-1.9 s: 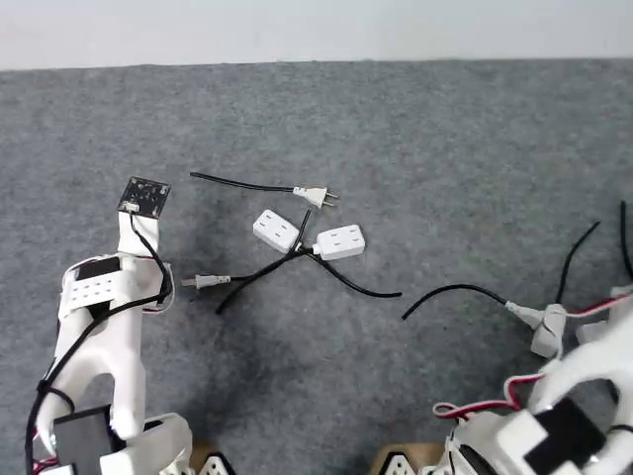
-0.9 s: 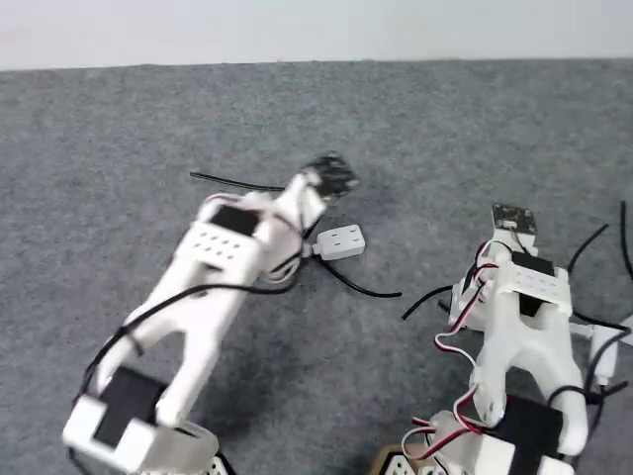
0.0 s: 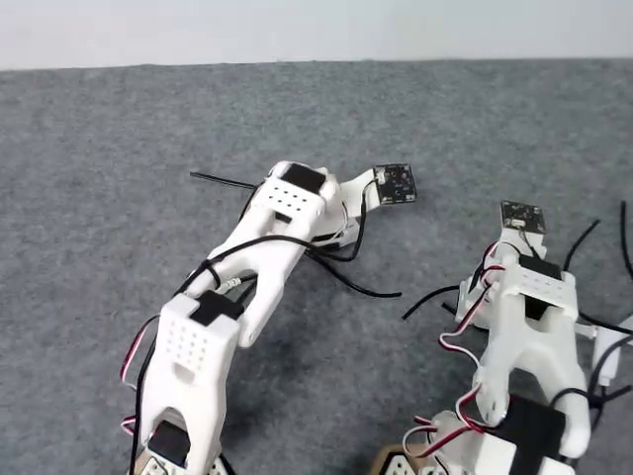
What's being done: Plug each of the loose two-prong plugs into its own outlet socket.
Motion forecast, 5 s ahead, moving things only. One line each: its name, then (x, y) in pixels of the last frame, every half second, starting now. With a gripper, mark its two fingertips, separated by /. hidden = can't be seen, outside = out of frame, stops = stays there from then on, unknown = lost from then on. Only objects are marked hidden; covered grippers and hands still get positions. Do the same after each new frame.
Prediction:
white outlet socket with black cord: (334, 236) hidden hidden hidden hidden hidden (263, 210) (261, 256) (260, 302) (262, 312) (262, 312)
left gripper: (322, 215)/(329, 250) (318, 205)/(324, 237) (318, 203)/(326, 235) (320, 202)/(340, 229) (315, 198)/(332, 223) (305, 188)/(333, 200) (249, 203)/(280, 206) (247, 249)/(278, 252) (245, 295)/(276, 298) (242, 304)/(288, 312) (178, 302)/(228, 305)
right gripper: (465, 307)/(494, 313) (465, 309)/(494, 314) (465, 309)/(494, 314) (463, 309)/(492, 314) (463, 310)/(492, 314) (463, 310)/(492, 314) (463, 310)/(492, 314) (462, 308)/(491, 312) (461, 307)/(490, 311) (461, 307)/(490, 311) (415, 277)/(447, 285)

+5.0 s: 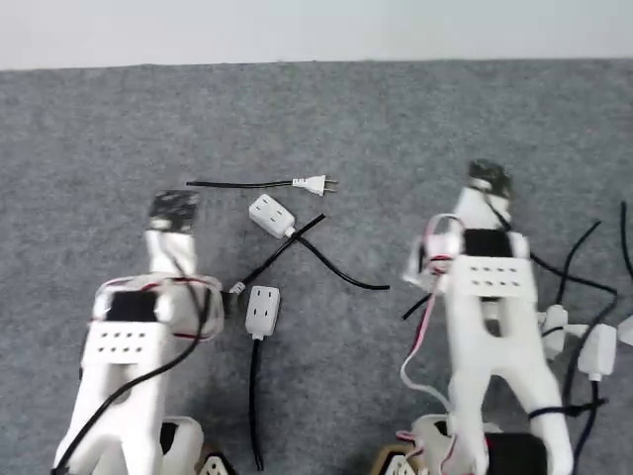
white outlet socket with black cord: (262, 312) (262, 312) (262, 312) (262, 315) (261, 317) (262, 317) (266, 318) (268, 318) (277, 320) (293, 322) (309, 324)
white outlet socket with black cord: (272, 216) (272, 216) (272, 216) (272, 216) (272, 216) (272, 216) (271, 215) (263, 211) (259, 210) stops
left gripper: (178, 302)/(228, 305) (121, 295)/(169, 284) (107, 293)/(154, 279) stops
right gripper: (415, 277)/(447, 285) (275, 255)/(310, 262) (230, 271)/(267, 274) (214, 284)/(248, 285) (216, 292)/(243, 292) (215, 295)/(239, 297) (216, 300)/(239, 301) (221, 300)/(245, 295) (225, 305)/(249, 296) (227, 314)/(252, 301) (229, 324)/(255, 307)

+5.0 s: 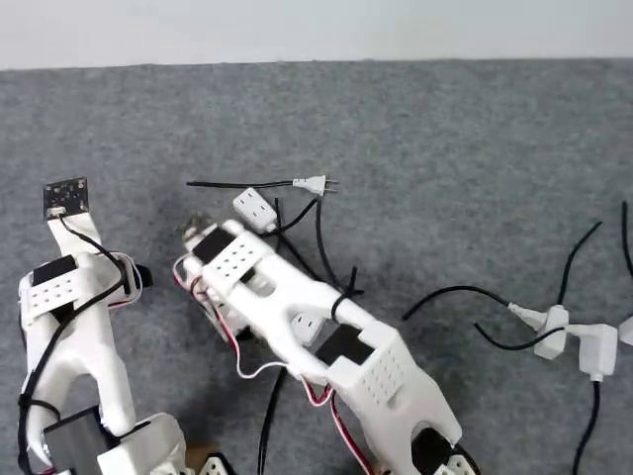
white two-prong plug with black cord: hidden hidden hidden hidden (260, 313) (260, 315) (257, 332) (272, 339) (274, 344) (276, 344) hidden
right gripper: (229, 324)/(255, 307) (236, 319)/(262, 306) (242, 313)/(268, 304) (247, 305)/(273, 301) (251, 296)/(278, 297) (252, 301)/(278, 301) (244, 321)/(270, 311) (258, 335)/(279, 321) (261, 338)/(279, 327) (265, 339)/(282, 329) (273, 343)/(288, 332)

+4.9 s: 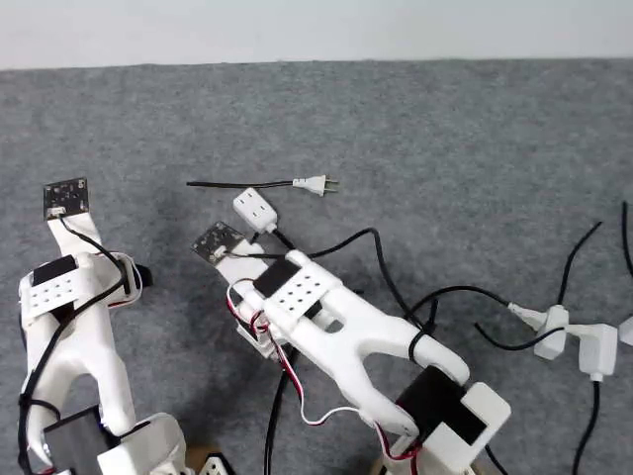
white outlet socket with black cord: (313, 323) (309, 327) (309, 327) (309, 327) (309, 327) (318, 325) (320, 325) (320, 325) (320, 325) (311, 307) (302, 292)
left gripper: (104, 290)/(150, 276) (104, 290)/(150, 276) (104, 290)/(150, 276) (104, 290)/(150, 276) (104, 290)/(150, 276) (151, 280)/(199, 276) (199, 283)/(246, 287) (246, 298)/(288, 302) (295, 315)/(331, 318) (295, 301)/(328, 301) (287, 285)/(319, 285)
right gripper: (275, 342)/(290, 332) (267, 347)/(282, 336) (267, 347)/(281, 336) (266, 347)/(281, 336) (267, 346)/(282, 335) (315, 311)/(331, 304) (362, 300)/(380, 296) (378, 300)/(396, 297) (388, 300)/(406, 298) stops

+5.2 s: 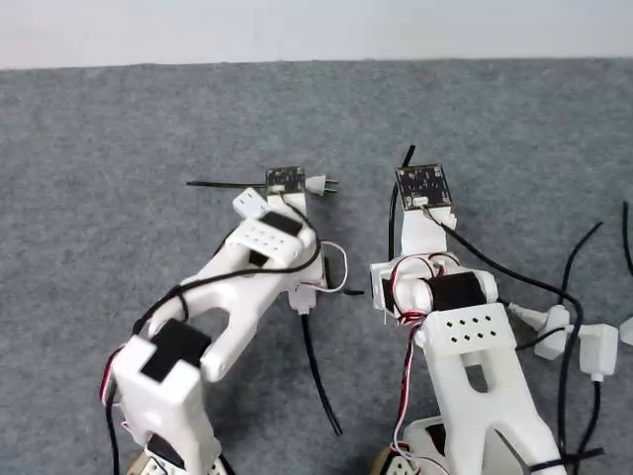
white outlet socket with black cord: (255, 211) (255, 211) (255, 211) (255, 211) (255, 211) (255, 211) (255, 211) (255, 211) (255, 211) (255, 211) (239, 226)
left gripper: (284, 281)/(318, 280) (267, 277)/(311, 275) (231, 278)/(269, 283) (215, 304)/(245, 321) (231, 340)/(257, 360) (219, 343)/(244, 361) (199, 329)/(227, 341) (173, 315)/(201, 319) stops
right gripper: (389, 297)/(407, 295) (386, 297)/(404, 295) (363, 308)/(380, 302) (329, 324)/(345, 314) (318, 326)/(333, 315) (317, 317)/(332, 306) (314, 302)/(330, 292) (302, 284)/(319, 277) (299, 278)/(316, 271) (297, 280)/(314, 272) (290, 289)/(307, 280)

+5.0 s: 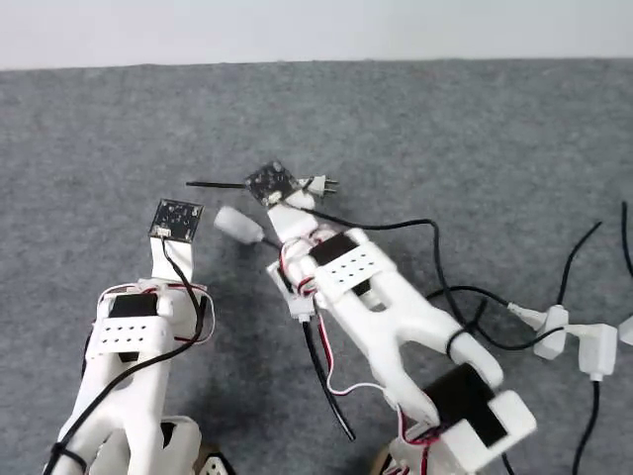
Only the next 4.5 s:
white outlet socket with black cord: (298, 294) (297, 296) (332, 282) hidden hidden (527, 291) stops
white outlet socket with black cord: (239, 226) (230, 238) stops
left gripper: (173, 315)/(201, 319) (164, 312)/(192, 314) (161, 313)/(189, 314) (163, 312)/(192, 312) (181, 304)/(216, 300) (204, 273)/(241, 261) (214, 247)/(250, 228) (217, 244)/(249, 218) (218, 251)/(243, 222) (218, 253)/(240, 225)
right gripper: (290, 289)/(307, 280) (283, 297)/(307, 287) (318, 286)/(345, 276) (439, 286)/(468, 284) (510, 295)/(540, 301) (448, 290)/(481, 292) (394, 293)/(429, 288) (387, 299)/(421, 292) stops

